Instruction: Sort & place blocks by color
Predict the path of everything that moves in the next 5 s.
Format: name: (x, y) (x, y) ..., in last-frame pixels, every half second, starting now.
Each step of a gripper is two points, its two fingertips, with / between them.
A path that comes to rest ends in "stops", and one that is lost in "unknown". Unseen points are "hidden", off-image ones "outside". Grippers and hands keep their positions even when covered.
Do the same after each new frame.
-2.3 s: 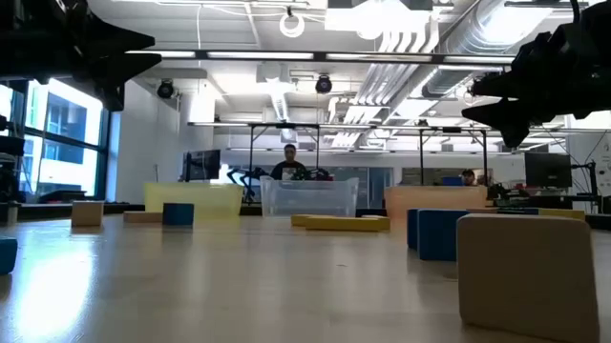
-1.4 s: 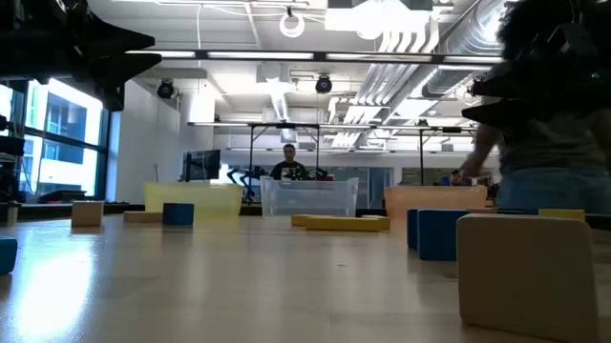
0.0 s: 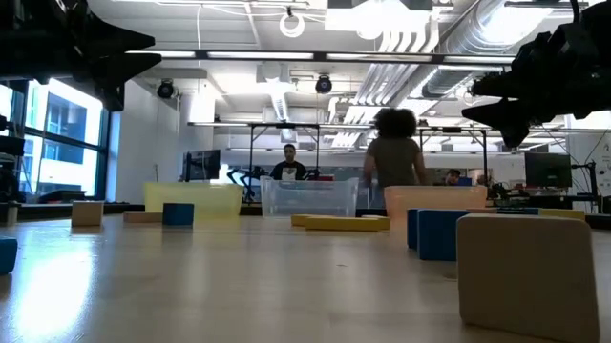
robot's left gripper: (162, 57)/(156, 43) (162, 57)/(156, 43) (162, 57)/(156, 43) (162, 57)/(156, 43) (162, 57)/(156, 43) (163, 65)/(158, 51) (165, 79)/(161, 59) (168, 34)/(166, 19) (183, 81)/(187, 73) (183, 136)/(193, 127) (173, 183)/(186, 178)

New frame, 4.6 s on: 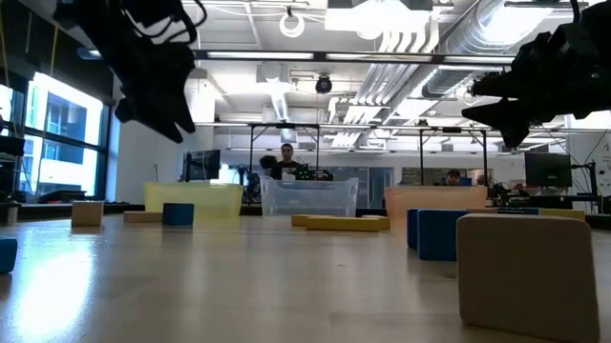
blue block: (178, 214) (178, 214) (178, 214) (178, 214) (179, 213) (195, 191) (234, 146) (227, 138) (204, 152) (199, 176) (199, 196)
robot's left gripper: (182, 146)/(193, 137) (170, 189)/(184, 184) (167, 205)/(180, 202) (173, 218)/(187, 216) (176, 222)/(182, 221) (197, 198)/(204, 194) (243, 145)/(252, 140) (224, 146)/(233, 143) (204, 155)/(212, 153) (197, 184)/(206, 184) (194, 196)/(206, 195)

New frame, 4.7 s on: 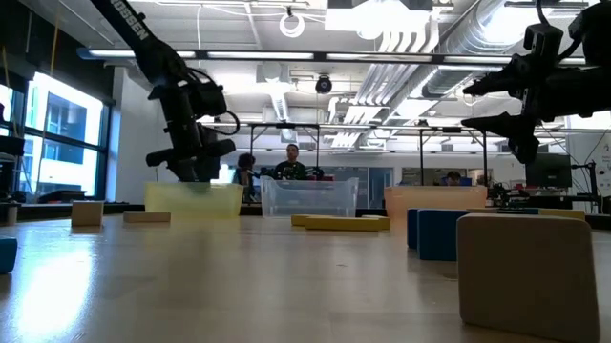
blue block: (198, 185) (200, 204) stops
robot's left gripper: (196, 192)/(205, 191) (195, 196)/(206, 195) (210, 161)/(221, 160) (224, 115)/(234, 110) (210, 101)/(219, 95) (219, 93)/(227, 85) (224, 88)/(231, 78) stops
robot's right gripper: (461, 96)/(460, 123) (461, 95)/(461, 123) (465, 43)/(459, 72) (436, 24)/(435, 52) (391, 42)/(392, 67) (355, 66)/(355, 88) (348, 125)/(348, 140) (351, 191)/(352, 198) (350, 218)/(353, 222) (353, 230)/(355, 229) (353, 227)/(356, 228)

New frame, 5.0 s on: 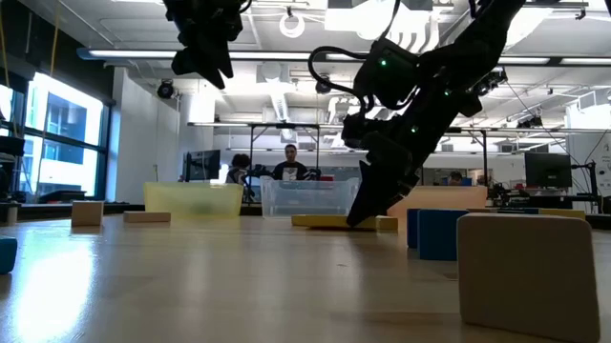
long yellow block: (340, 222) (340, 185) (340, 149) (372, 147) (414, 160) (426, 170) (440, 187) (440, 191) stops
robot's left gripper: (224, 88)/(231, 79) (224, 88)/(230, 80) (223, 90)/(229, 82) (223, 90)/(229, 82) (223, 90)/(229, 82) (222, 92)/(229, 85) (221, 92)/(228, 85) (220, 93)/(227, 87) (214, 96)/(223, 91) (208, 98)/(219, 92) (207, 99)/(219, 93)
robot's right gripper: (353, 227)/(356, 228) (337, 170)/(340, 173) (336, 134)/(338, 134) (383, 150)/(385, 148) (427, 161)/(430, 158) (424, 178)/(429, 177) (436, 190)/(442, 189) (437, 190)/(445, 189) (426, 174)/(434, 174) (432, 171)/(440, 171) (430, 171)/(438, 171)

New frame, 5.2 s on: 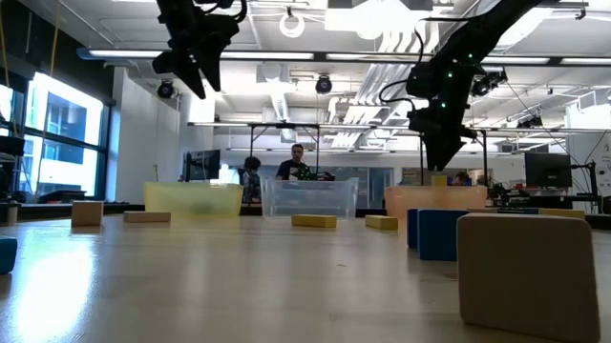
flat natural wood block: (147, 217) (147, 217) (147, 217) (147, 216) (150, 211) (164, 212) (202, 189) (270, 139) (294, 113) (292, 127) (298, 157)
robot's left gripper: (203, 100)/(216, 93) (172, 132)/(186, 127) (148, 169)/(163, 166) (141, 205)/(154, 205) (132, 222)/(146, 224) (137, 223)/(145, 225) (185, 199)/(193, 197) (280, 140)/(287, 135) (293, 117)/(299, 112) (291, 141)/(298, 137) (293, 176)/(300, 172)

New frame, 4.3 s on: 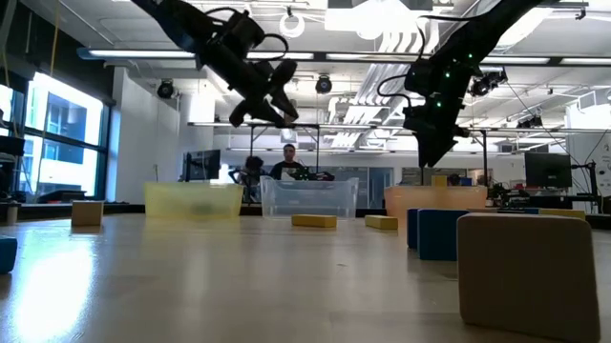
flat natural wood block: (289, 114) (295, 145) (301, 176) (307, 207) stops
robot's left gripper: (289, 125)/(295, 120) (295, 160)/(301, 156) (290, 184)/(299, 180) (291, 178)/(302, 172) (297, 157)/(307, 149) (272, 159)/(281, 153) (261, 149)/(268, 141) (243, 124)/(246, 115) (211, 107)/(216, 99) (199, 110)/(203, 102) (198, 110)/(202, 102)
robot's right gripper: (421, 167)/(429, 167) (421, 167)/(429, 167) (417, 167)/(426, 168) (410, 166)/(418, 168) (390, 157)/(401, 164) (381, 153)/(394, 160) (378, 152)/(395, 158) (377, 151)/(394, 157) (372, 189)/(390, 193) (371, 216)/(389, 218) (373, 232)/(390, 233)

